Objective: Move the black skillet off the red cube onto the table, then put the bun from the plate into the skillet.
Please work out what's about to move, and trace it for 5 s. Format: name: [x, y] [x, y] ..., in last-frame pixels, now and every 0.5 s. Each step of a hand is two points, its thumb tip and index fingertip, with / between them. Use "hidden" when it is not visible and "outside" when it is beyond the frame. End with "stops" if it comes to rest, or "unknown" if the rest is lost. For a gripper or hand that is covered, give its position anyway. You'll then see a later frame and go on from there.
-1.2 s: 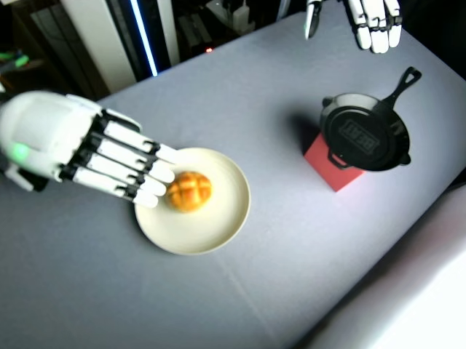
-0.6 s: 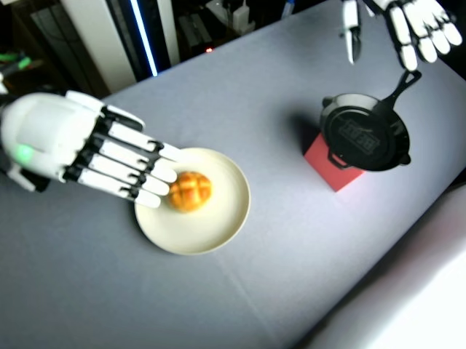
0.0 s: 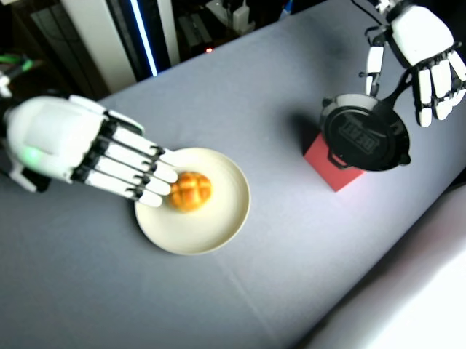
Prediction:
black skillet: [367, 129] [373, 134] [377, 136] [375, 126] [373, 116] [358, 101] [305, 75] [274, 75] [266, 88] [262, 91] [258, 88]
right robot hand: [369, 97]/[424, 126] [374, 101]/[412, 117] [378, 101]/[402, 107] [376, 88]/[401, 92] [375, 75]/[399, 76] [364, 58]/[390, 63] [333, 35]/[353, 47] [310, 44]/[324, 57] [298, 55]/[313, 70] [296, 60]/[313, 72] [296, 62]/[314, 77]

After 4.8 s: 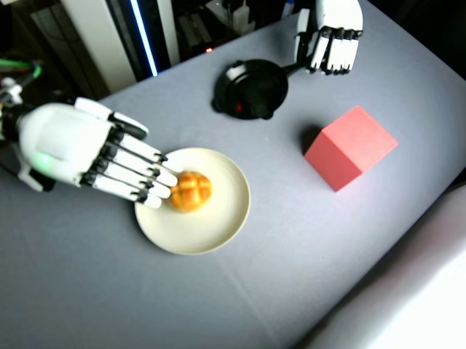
golden bun: [189, 191] [189, 191] [189, 191] [189, 191] [189, 191] [187, 192] hidden [235, 98] [253, 71] [253, 92] [255, 89]
left robot hand: [147, 133]/[182, 168] [147, 133]/[182, 168] [146, 134]/[181, 169] [165, 155]/[201, 178] [175, 177]/[212, 197] [179, 174]/[207, 194] [202, 126]/[228, 138] [233, 78]/[259, 80] [251, 52]/[275, 52] [251, 74]/[277, 74] [258, 58]/[293, 57]
right robot hand: [297, 62]/[312, 71] [295, 62]/[316, 87] [296, 65]/[328, 90] [302, 42]/[351, 45] [304, 33]/[359, 28] [303, 33]/[357, 30] [305, 31]/[362, 28] [312, 21]/[375, 22] [330, 7]/[394, 13] [331, 4]/[398, 9] [332, 4]/[396, 9]

